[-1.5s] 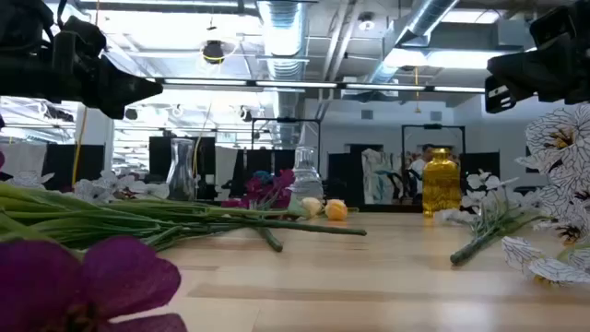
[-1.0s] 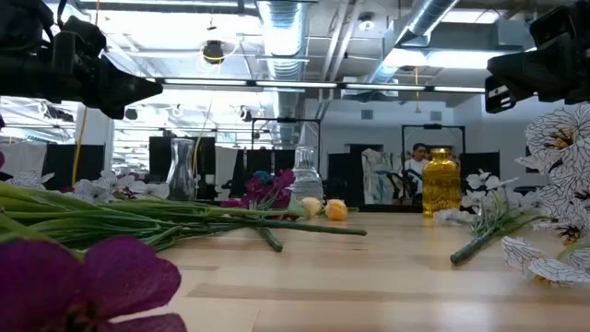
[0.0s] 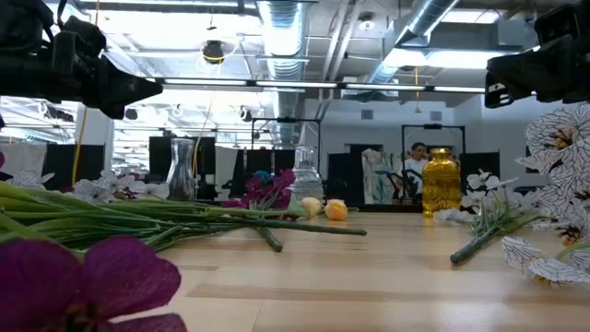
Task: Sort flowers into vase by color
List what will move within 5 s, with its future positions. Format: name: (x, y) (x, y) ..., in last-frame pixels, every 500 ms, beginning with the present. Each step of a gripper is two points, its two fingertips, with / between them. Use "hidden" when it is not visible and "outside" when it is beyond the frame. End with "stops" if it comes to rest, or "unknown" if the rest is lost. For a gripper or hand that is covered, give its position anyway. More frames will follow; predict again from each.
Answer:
robot's right gripper: (491, 69)/(488, 70) (491, 58)/(488, 59) (496, 21)/(493, 23) (486, 18)/(480, 25) (492, 5)/(469, 39) outside/(466, 30) outside/(438, 32) outside/(413, 33) (408, 52)/(443, 75) (467, 144)/(518, 146) (475, 203)/(527, 196)

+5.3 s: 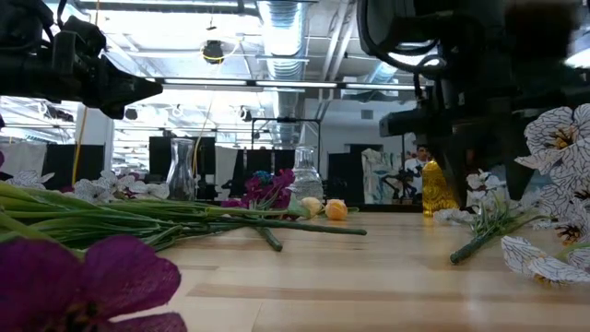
white flower bunch: (490, 212) (490, 212) (491, 212) (483, 211) (467, 206) (413, 144) (339, 65) (299, 29) (291, 22) (285, 35) (286, 32)
robot's right gripper: (469, 203)/(522, 196) (470, 207)/(525, 202) (477, 229)/(534, 227) (487, 231)/(510, 231) (490, 231)/(496, 231) (417, 153)/(422, 154) (329, 70)/(332, 72) (304, 52)/(306, 53) (297, 45)/(299, 45) (285, 57)/(287, 57) (289, 57)/(291, 58)

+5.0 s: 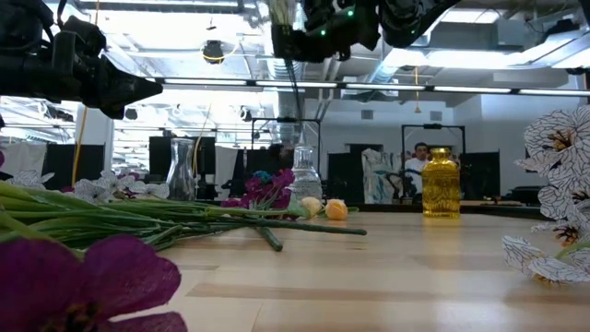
white flower bunch: (286, 32) (281, 58) (276, 83) (276, 89) (278, 90) (293, 100) stops
robot's left gripper: (161, 92)/(161, 92) (161, 92)/(161, 92) (161, 92)/(161, 92) (161, 92)/(161, 92) (161, 92)/(161, 92) (161, 92)/(161, 92) (161, 92)/(160, 92) (162, 94)/(162, 87) (160, 74)/(159, 53) (133, 60)/(140, 40) (136, 57)/(143, 35)
robot's right gripper: (289, 57)/(291, 58) (288, 83)/(290, 83) (287, 108)/(289, 108) (286, 109)/(290, 108) (284, 110)/(292, 108) (295, 107)/(314, 101) (303, 101)/(323, 98) (316, 90)/(336, 88) (334, 67)/(352, 66) (350, 76)/(366, 73) (349, 78)/(364, 75)

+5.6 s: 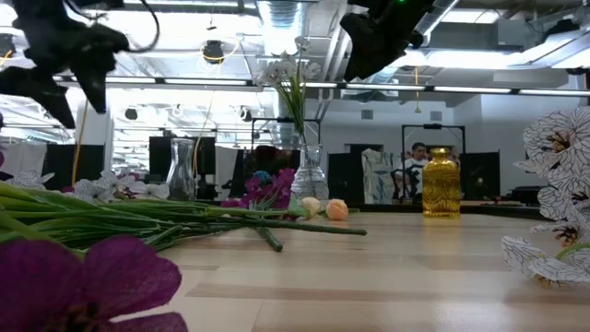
purple flower bunch: (109, 192) (109, 192) (109, 192) (109, 192) (109, 192) (119, 191) (129, 173) (144, 122) (188, 53) (193, 34) (195, 33)
robot's left gripper: (73, 129)/(101, 117) (73, 161)/(101, 159) (79, 181)/(109, 184) (83, 202)/(113, 208) (77, 209)/(103, 217) (85, 211)/(91, 213) (106, 187)/(107, 187) (142, 129)/(143, 129) (194, 42)/(195, 42) (197, 26)/(197, 26) (196, 29)/(196, 28)

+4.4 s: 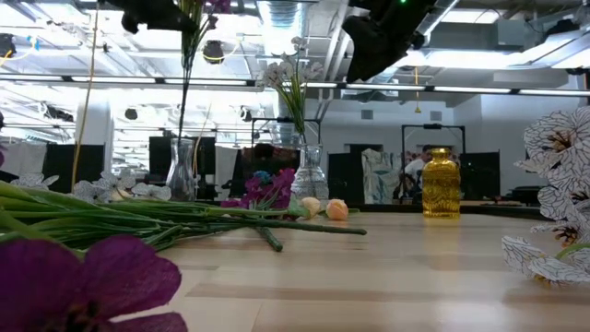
purple flower bunch: (193, 35) (195, 28) (197, 53) (198, 67) (199, 84) (201, 105) stops
robot's left gripper: (196, 28)/(196, 28) (196, 25)/(197, 25) (202, 55)/(202, 55) (201, 78)/(202, 78) (197, 81)/(202, 81) (186, 79)/(199, 80) (170, 69)/(179, 63) (150, 76)/(153, 64) (131, 86)/(130, 73) stops
robot's right gripper: (349, 81)/(364, 79) (348, 81)/(363, 78) (348, 81)/(363, 78) (348, 81)/(363, 78) (348, 81)/(363, 78) (348, 81)/(363, 78) (334, 76)/(352, 85) (332, 69)/(348, 82) (423, 27)/(411, 62) outside/(553, 70) outside

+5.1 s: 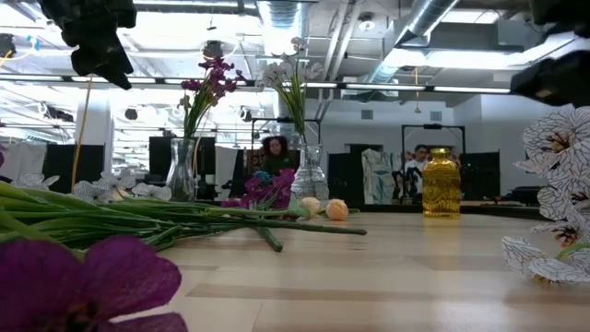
white flower bunch: (562, 198) (562, 198) (566, 197) (567, 194) (463, 163) (315, 20) (318, 21) (320, 22) (321, 29) (317, 50) (316, 65)
robot's left gripper: (129, 87)/(131, 73) (129, 88)/(131, 75) (129, 88)/(131, 75) (129, 88)/(131, 75) (129, 88)/(131, 75) (131, 87)/(133, 74) (135, 84)/(136, 72) (143, 79)/(145, 66) stops
robot's right gripper: outside outside outside outside (556, 190)/(551, 191) (305, 20)/(305, 23) outside (293, 3)/(294, 4) (316, 28)/(317, 28) (306, 56)/(307, 57) (305, 69)/(307, 70)

